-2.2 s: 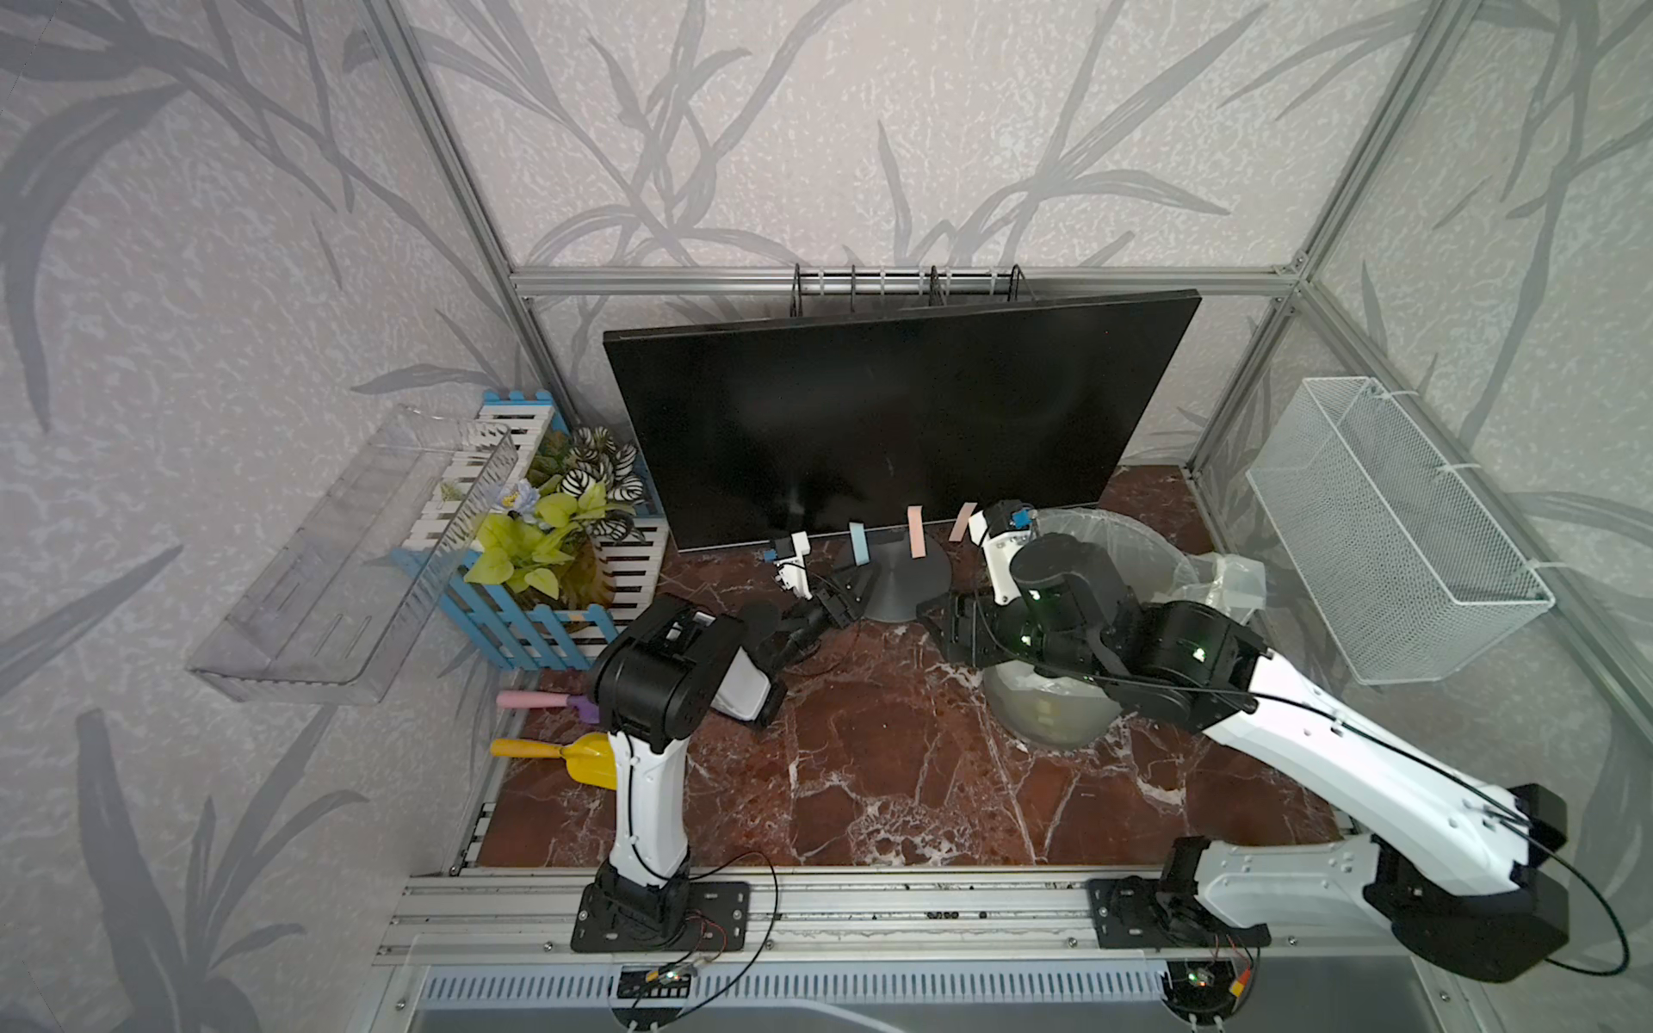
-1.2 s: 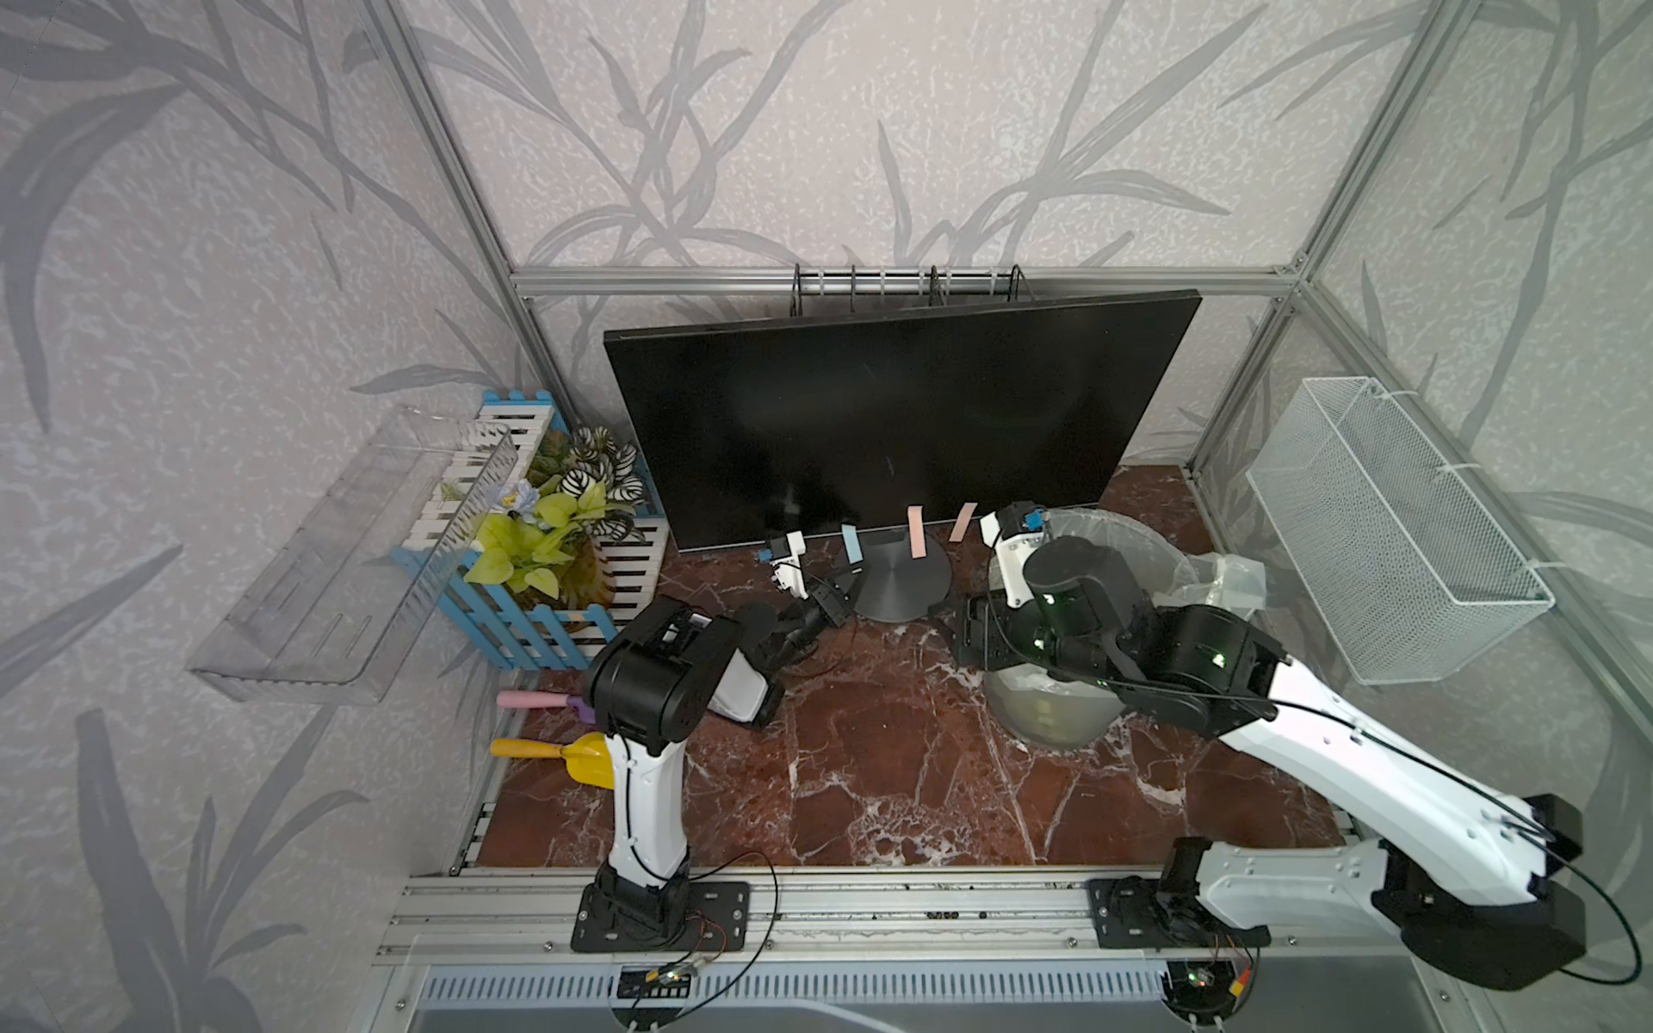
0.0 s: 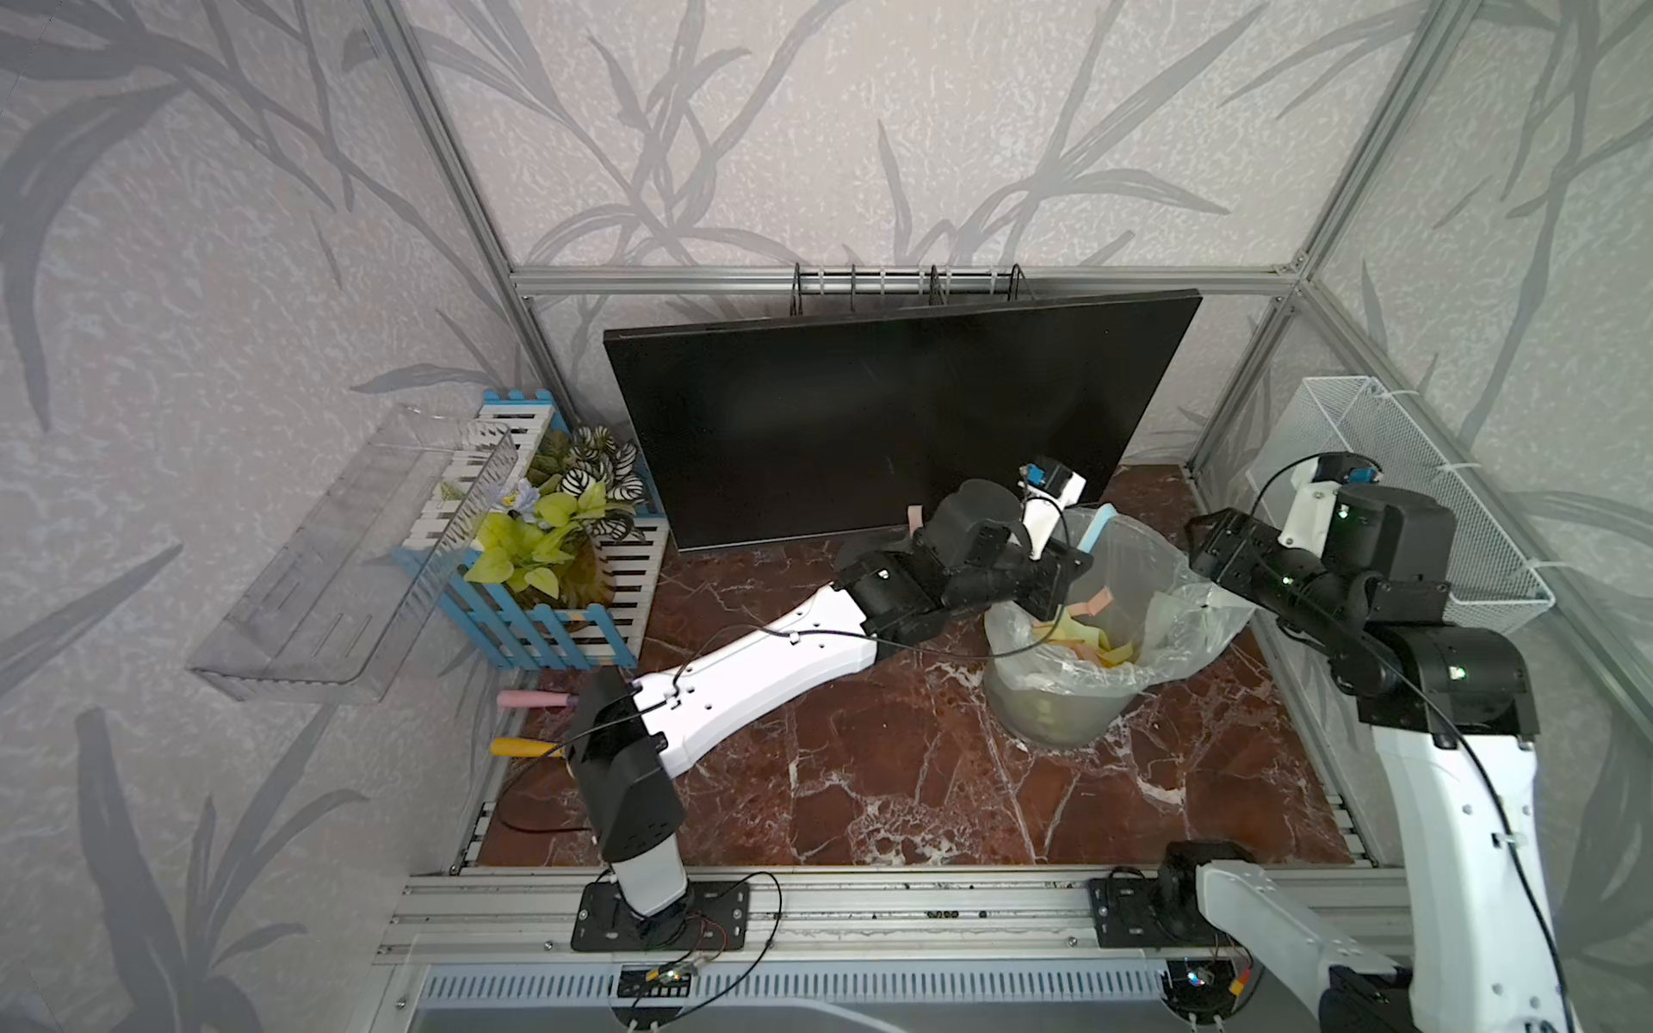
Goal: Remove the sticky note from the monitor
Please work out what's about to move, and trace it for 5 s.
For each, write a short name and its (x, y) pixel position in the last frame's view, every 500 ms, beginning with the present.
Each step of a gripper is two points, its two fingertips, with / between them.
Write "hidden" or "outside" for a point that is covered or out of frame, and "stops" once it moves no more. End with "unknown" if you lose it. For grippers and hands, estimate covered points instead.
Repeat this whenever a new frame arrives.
blue sticky note: (1095, 527) hidden hidden hidden hidden hidden (752, 692) stops
grey bin with plastic liner: (1085, 628) (1085, 628) (1083, 628) (1053, 628) (957, 637) (842, 657) (773, 663) (756, 662) stops
robot's left gripper: (1084, 558)/(1090, 562) (1081, 555)/(1126, 589) (1011, 501)/(1088, 540) (898, 490)/(976, 508) (875, 479)/(954, 493) (850, 468)/(931, 479) (824, 467)/(906, 473) (840, 450)/(921, 454) (844, 491)/(920, 496) (880, 511)/(938, 510) (886, 512)/(941, 508)
robot's right gripper: (1188, 524)/(1242, 551) (1172, 534)/(1218, 563) (1147, 562)/(1192, 588) (1101, 587)/(1133, 599) (1007, 625)/(1039, 628) (886, 642)/(922, 636) (786, 634)/(833, 622) (847, 594)/(898, 591) (977, 557)/(1011, 575) (945, 572)/(964, 592) (911, 569)/(916, 587)

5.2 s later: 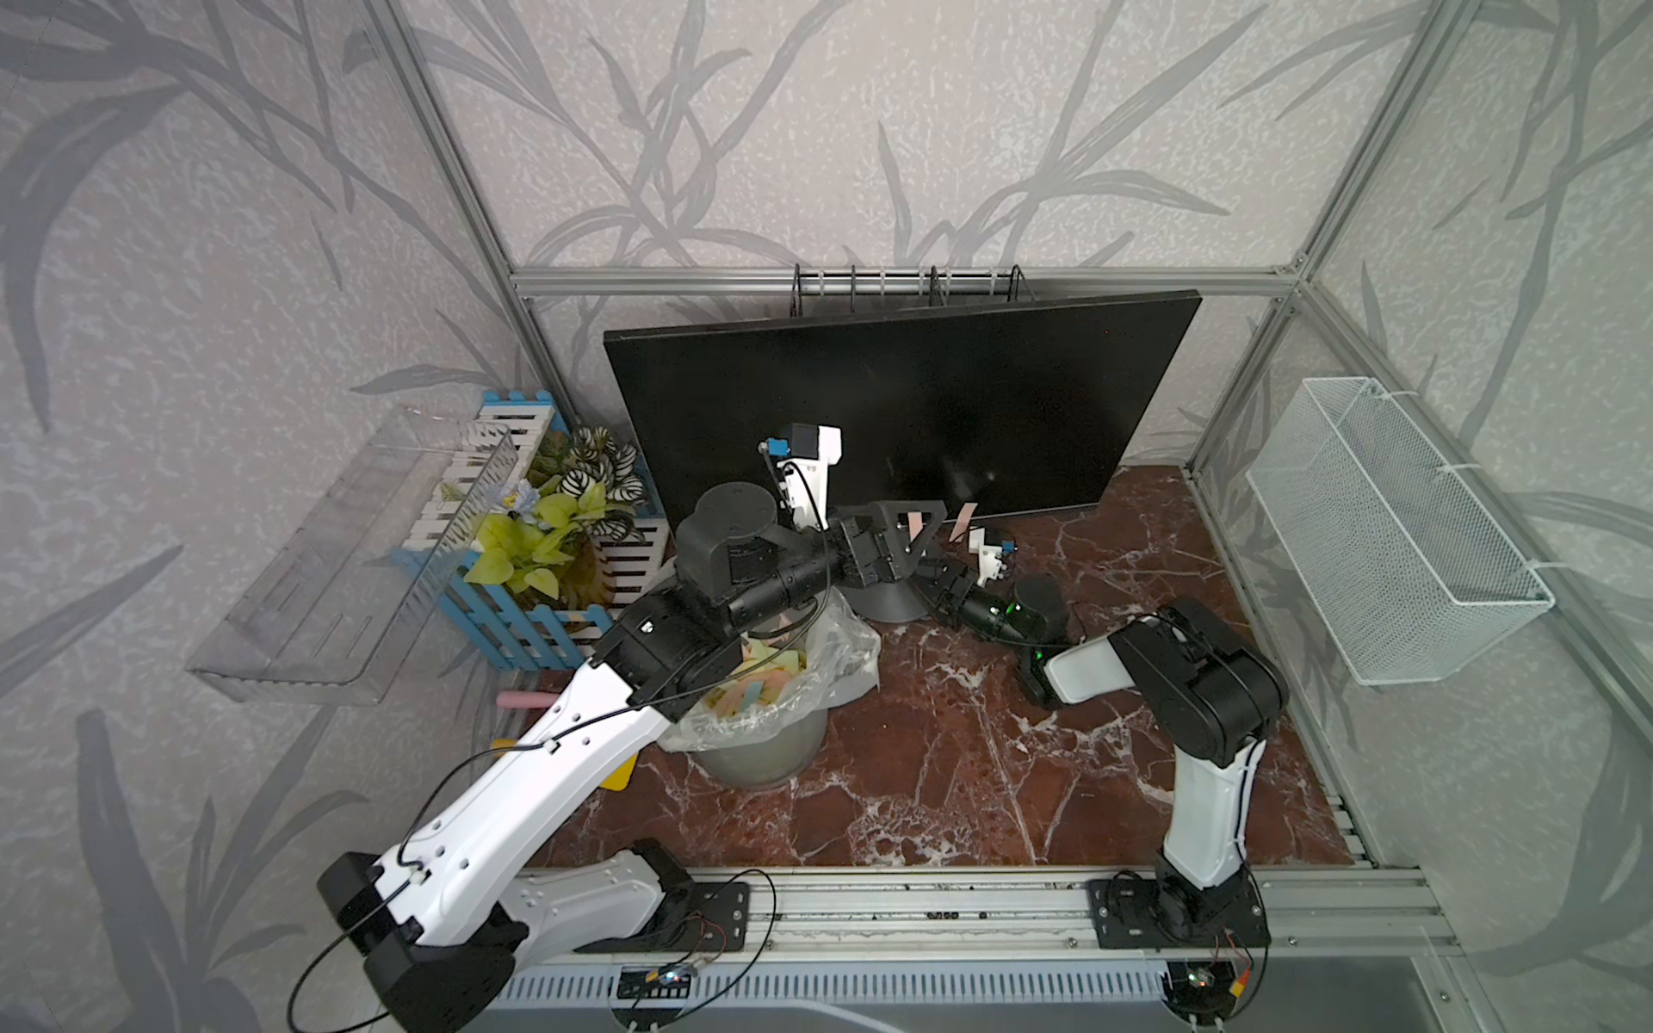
pink sticky note: (914, 529) (914, 529) (914, 529) (917, 534) (880, 554) (782, 597) (723, 622) hidden hidden hidden hidden
robot's left gripper: (886, 512)/(941, 508) (886, 512)/(941, 509) (885, 513)/(941, 510) (884, 512)/(940, 509) (820, 498)/(884, 491) (628, 450)/(684, 406) (626, 444)/(670, 397) (631, 443)/(675, 398) (640, 454)/(682, 412) (646, 468)/(688, 427) (650, 482)/(691, 442)
robot's right gripper: (905, 561)/(908, 577) (914, 552)/(918, 567) (917, 536)/(918, 547) (919, 552)/(919, 553) (901, 545)/(901, 545) (791, 581)/(792, 580) (724, 648)/(748, 631) (713, 630)/(747, 603) (718, 651)/(755, 607) (720, 672)/(747, 610) (740, 620)/(780, 572)

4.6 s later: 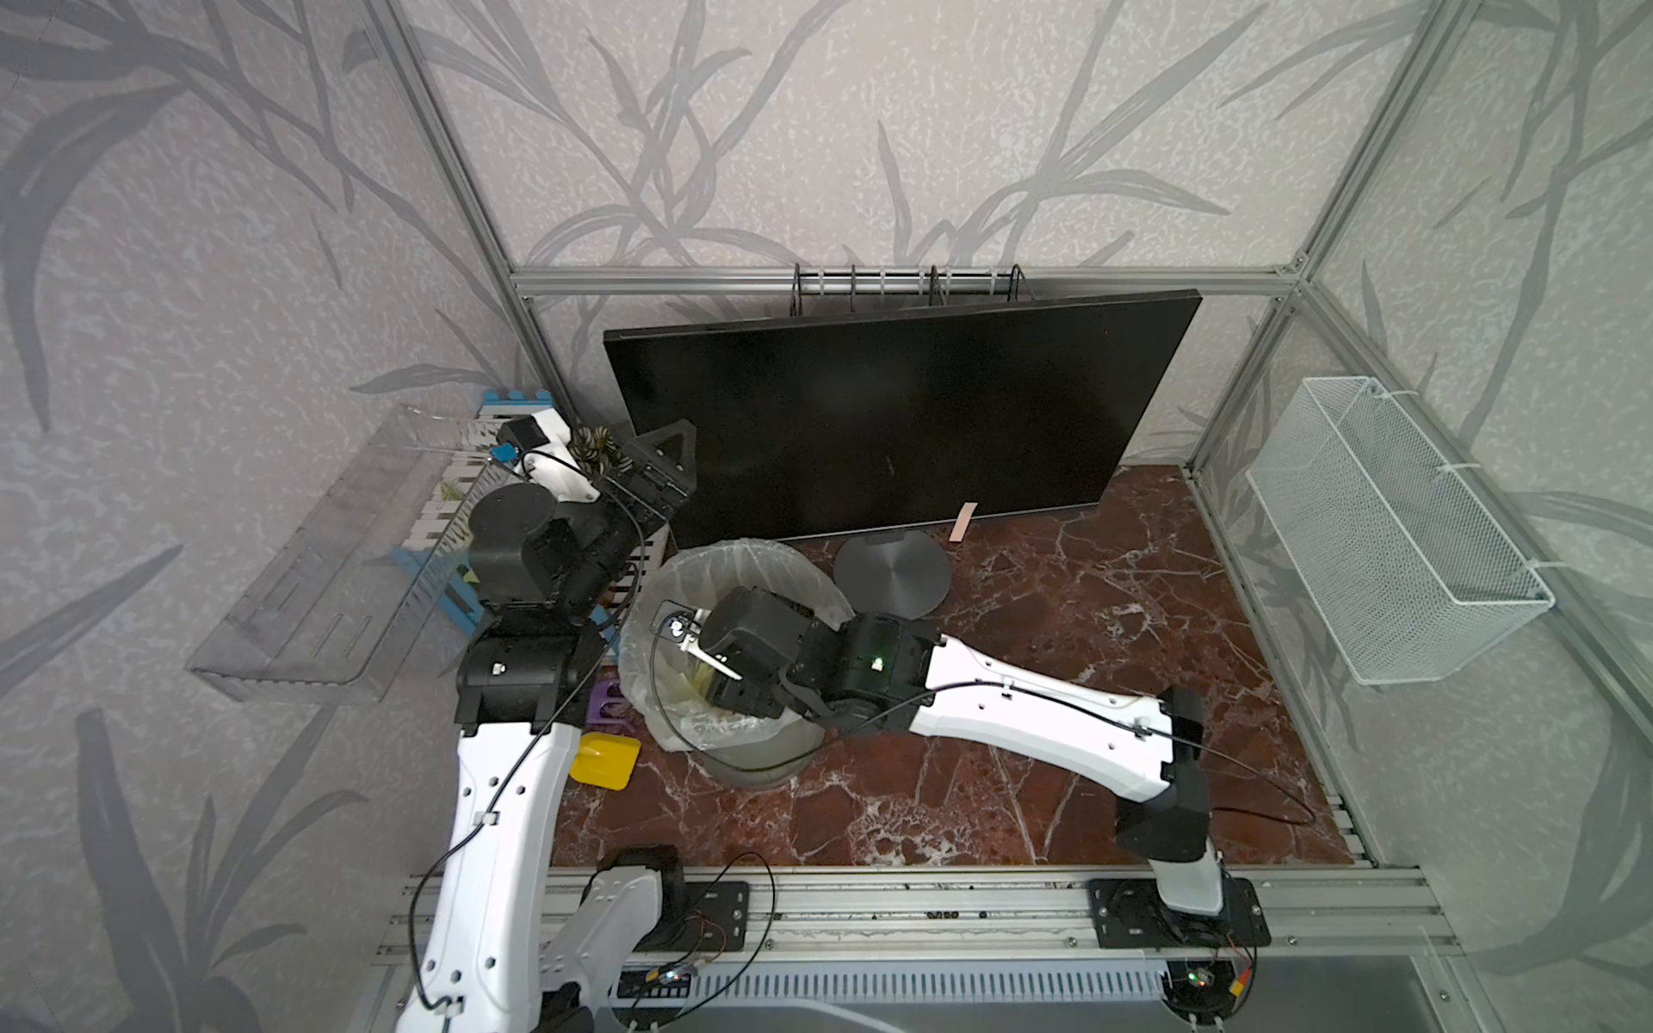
pink sticky note: hidden hidden (785, 594) (783, 575) (756, 573) (788, 607) (788, 611) (791, 616) (789, 615) (778, 660) (777, 668)
robot's left gripper: (646, 468)/(688, 427) (654, 489)/(695, 450) (691, 535)/(726, 507) (742, 573)/(768, 555) (767, 564)/(785, 555) (773, 573)/(786, 566) (770, 590)/(791, 578) (775, 596)/(785, 591) (776, 600)/(778, 599) (744, 599)/(773, 585) (729, 571)/(777, 551)
robot's right gripper: (721, 669)/(750, 607) (745, 611)/(786, 568) (756, 591)/(789, 569) (764, 563)/(790, 553) (759, 563)/(781, 555) (757, 574)/(780, 567) (756, 579)/(778, 573) (749, 583)/(773, 578) (745, 578)/(771, 573) (811, 537)/(839, 535) (945, 543)/(975, 551)

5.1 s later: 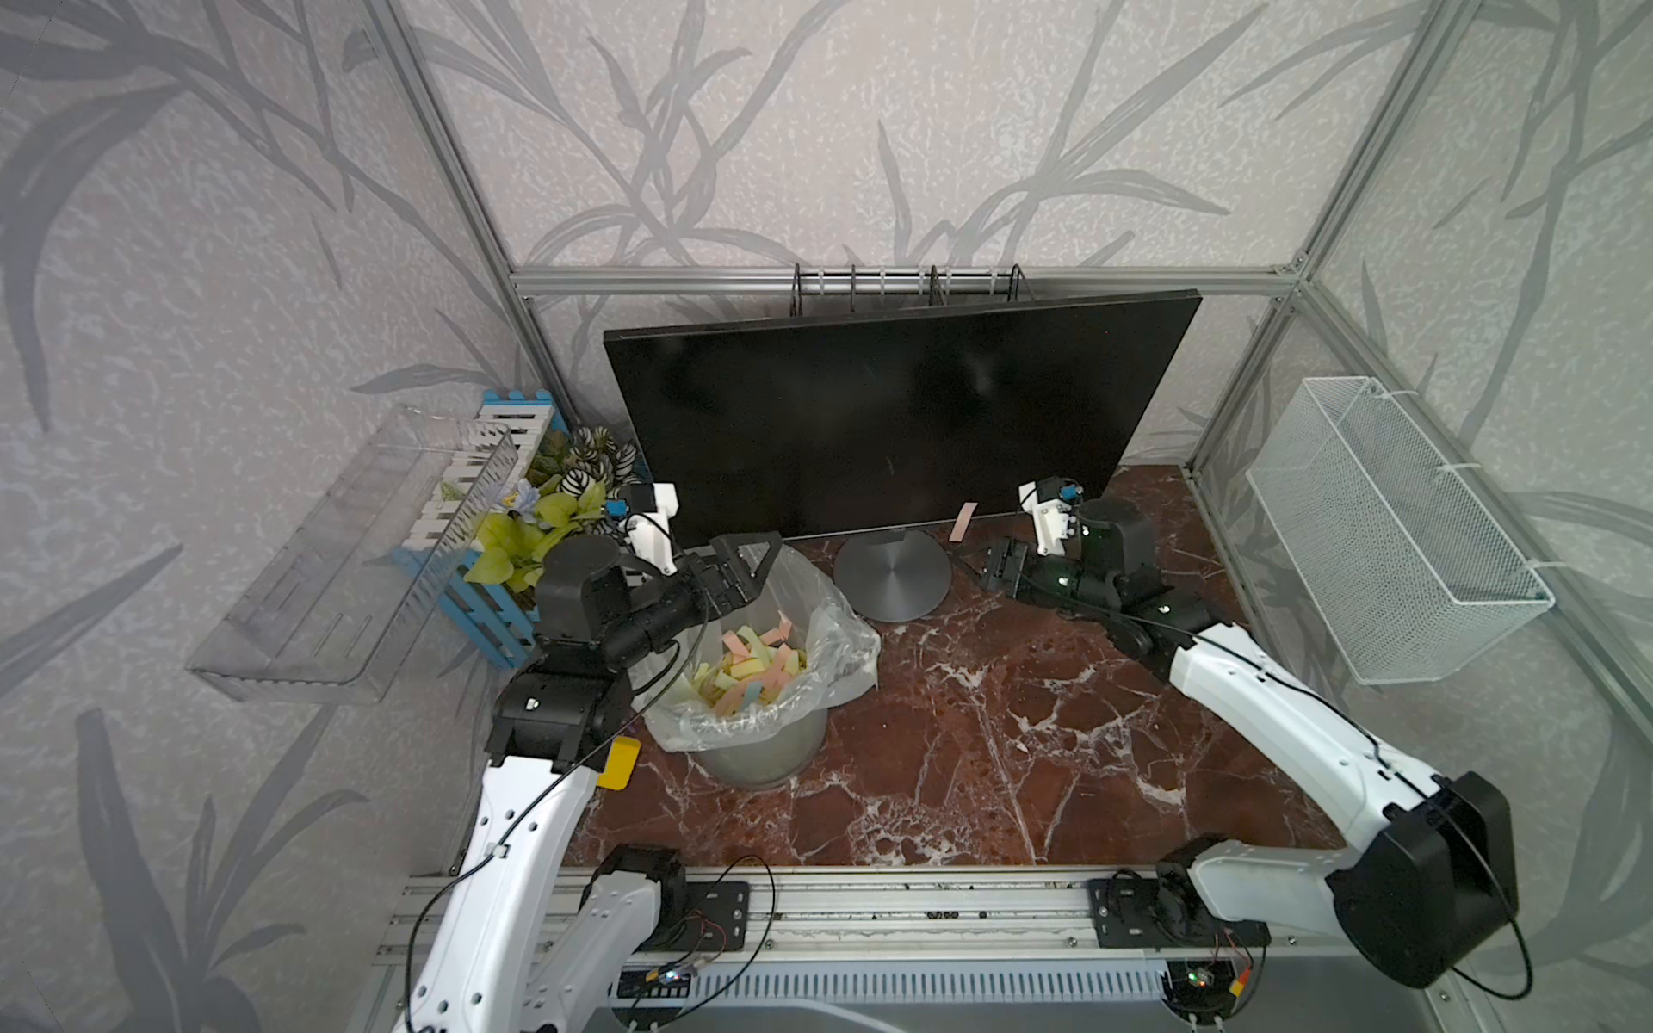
pink sticky note: (963, 522) (963, 522) (963, 521) (963, 518) (965, 516) (967, 521) (908, 522) (783, 553) (716, 640) (719, 663) (743, 661)
robot's left gripper: (733, 559)/(780, 540) (755, 519)/(795, 504) (767, 500)/(804, 486) (771, 501)/(807, 487) (771, 501)/(808, 487) (769, 501)/(805, 489) (729, 503)/(772, 484) (623, 473)/(666, 425) (601, 452)/(635, 400) (606, 443)/(637, 392) (617, 439)/(655, 396)
robot's right gripper: (953, 557)/(984, 566) (962, 583)/(993, 585) (947, 556)/(971, 557) (946, 541)/(965, 542) (951, 534)/(958, 535) (959, 543)/(959, 543) (909, 549)/(909, 548) (782, 591)/(783, 590) (725, 644)/(729, 639) (698, 642)/(726, 610) (735, 605)/(768, 567)

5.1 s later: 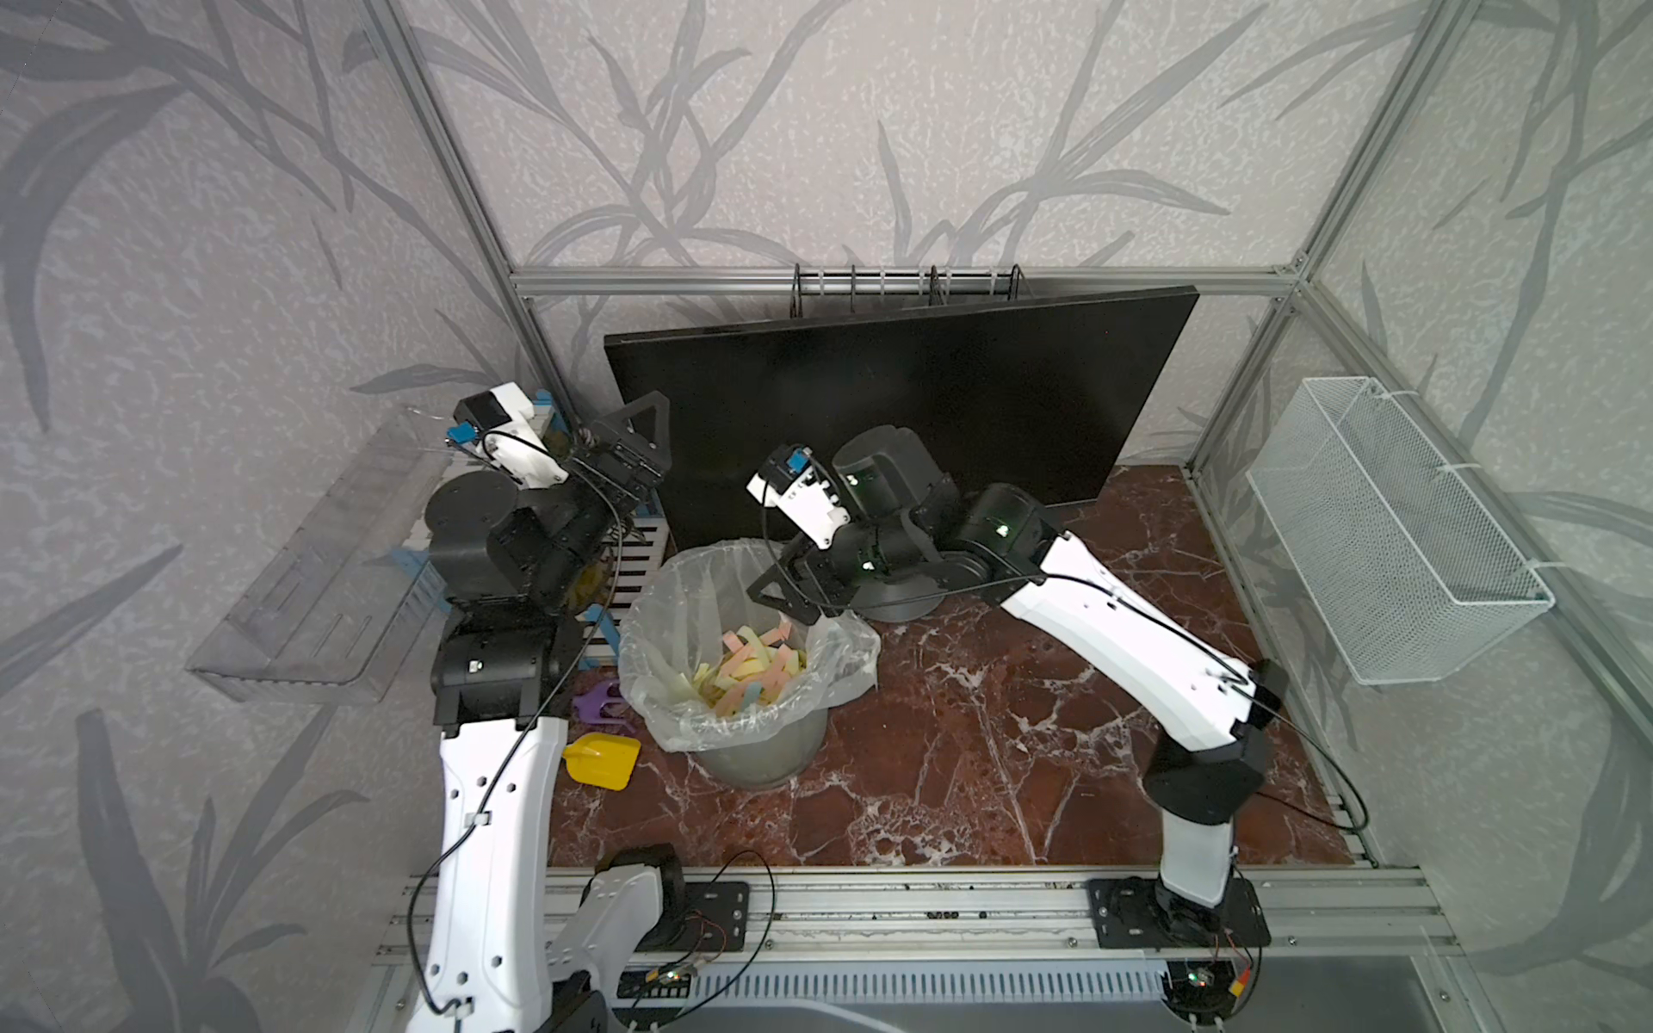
blue sticky note: (752, 692) (752, 692) (752, 692) (752, 693) (760, 696) (801, 684) (876, 675) stops
pink sticky note: (777, 669) (777, 669) (777, 669) (778, 670) (786, 673) (829, 664) (906, 656) stops
pink sticky note: (746, 661) (746, 661) (746, 661) (747, 661) (755, 662) (798, 653) (875, 646) stops
grey bin with plastic liner: (752, 661) (752, 661) (752, 661) (752, 661) (762, 662) (803, 653) (887, 643) stops
robot's left gripper: (621, 440)/(663, 399) (648, 476)/(717, 449) (599, 536)/(679, 504) (601, 532)/(681, 501) (608, 533)/(687, 504) (611, 531)/(690, 502) (615, 527)/(692, 500) (615, 547)/(694, 525) (629, 622)/(705, 609) (635, 623)/(705, 610) (649, 606)/(716, 597)
robot's right gripper: (752, 593)/(785, 556) (927, 557)/(967, 540) (867, 551)/(906, 535) (796, 572)/(833, 554) (807, 574)/(813, 571) (854, 568)/(859, 566) (941, 565)/(974, 555) (1015, 506)/(1078, 500) (1122, 590)/(1194, 603) (1122, 628)/(1190, 645) (1089, 614)/(1150, 620)

